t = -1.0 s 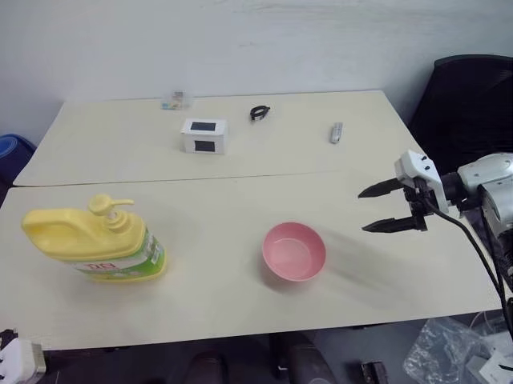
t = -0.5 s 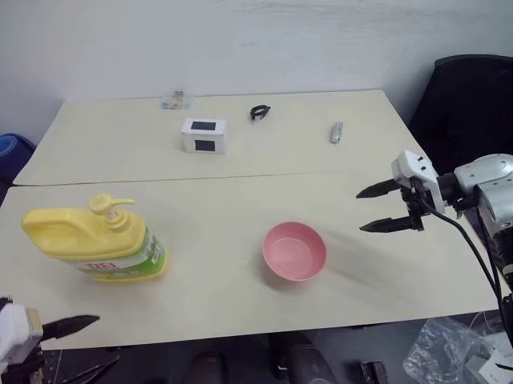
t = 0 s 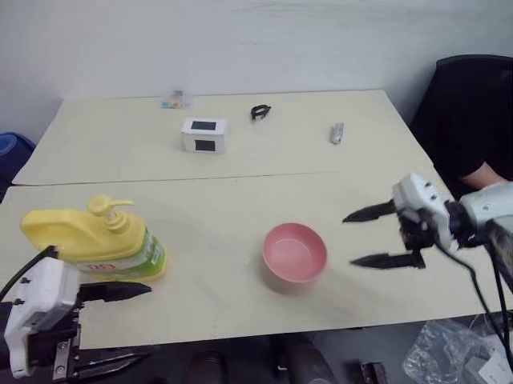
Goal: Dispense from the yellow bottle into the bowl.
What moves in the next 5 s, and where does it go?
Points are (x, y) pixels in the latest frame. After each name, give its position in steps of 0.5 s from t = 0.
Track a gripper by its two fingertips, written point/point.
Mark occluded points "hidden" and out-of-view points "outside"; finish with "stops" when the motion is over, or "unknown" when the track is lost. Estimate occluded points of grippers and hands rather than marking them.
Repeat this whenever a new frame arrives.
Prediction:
pink bowl: (293, 252) (293, 252) (296, 249) (298, 243) (294, 231) (248, 204) (190, 205) (151, 207) (134, 205) (134, 205) (139, 209)
left gripper: (151, 289)/(150, 354) (192, 277)/(189, 339) (192, 278)/(190, 339) (195, 264)/(196, 324) (186, 224)/(192, 279) (116, 168)/(123, 194) (82, 176)/(84, 181) (76, 189)/(79, 194) (80, 193)/(82, 198) (87, 194)/(90, 198) (95, 198)/(96, 202)
right gripper: (342, 221)/(350, 262) (309, 270)/(308, 295) (297, 269)/(293, 286) (292, 264)/(287, 271) (292, 254)/(288, 261) (263, 226)/(262, 237) (213, 227)/(215, 239) (179, 228)/(182, 241) (164, 225)/(168, 239) (166, 226)/(171, 239) (170, 230)/(175, 242)

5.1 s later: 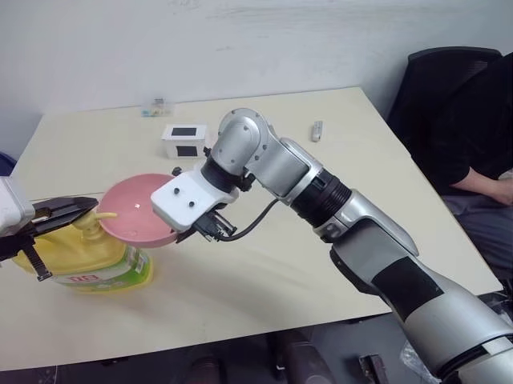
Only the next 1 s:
pink bowl: (140, 210) (173, 214) (222, 224)
left gripper: (96, 199)/(98, 203) (67, 218)/(67, 222) (16, 286)/(15, 291)
right gripper: (171, 231)/(176, 243) (198, 235)/(202, 246) (240, 244)/(242, 252)

